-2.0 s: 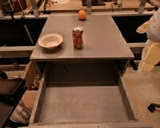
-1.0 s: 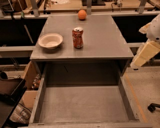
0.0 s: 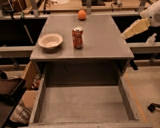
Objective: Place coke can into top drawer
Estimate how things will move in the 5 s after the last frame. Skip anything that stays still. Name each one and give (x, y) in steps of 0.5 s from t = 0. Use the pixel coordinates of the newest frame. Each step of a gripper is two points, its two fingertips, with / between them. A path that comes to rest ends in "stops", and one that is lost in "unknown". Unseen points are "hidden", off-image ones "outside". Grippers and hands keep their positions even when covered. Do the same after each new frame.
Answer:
robot gripper with yellow fingers: (122, 37)/(140, 14) (122, 36)/(140, 13) (112, 35)/(129, 12) (100, 35)/(114, 12) (92, 37)/(105, 16) (85, 40)/(97, 19) (79, 41)/(90, 22) (76, 41)/(87, 24) (73, 41)/(84, 24) (70, 38)/(77, 26) (69, 36)/(74, 27)

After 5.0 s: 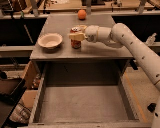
red coke can: (76, 38) (75, 38) (74, 36) (71, 33) (68, 37) (64, 48) (61, 65) (60, 73) (59, 88) (59, 101) (58, 108)
robot gripper with yellow fingers: (69, 36)/(74, 27) (68, 36)/(73, 28) (66, 34)/(72, 25) (63, 31)/(70, 22) (59, 37)/(65, 25) (55, 50)/(58, 36) (54, 68)/(53, 55) (53, 77)/(51, 63) (52, 93)/(51, 78) (52, 108)/(53, 92) (52, 114)/(53, 98)

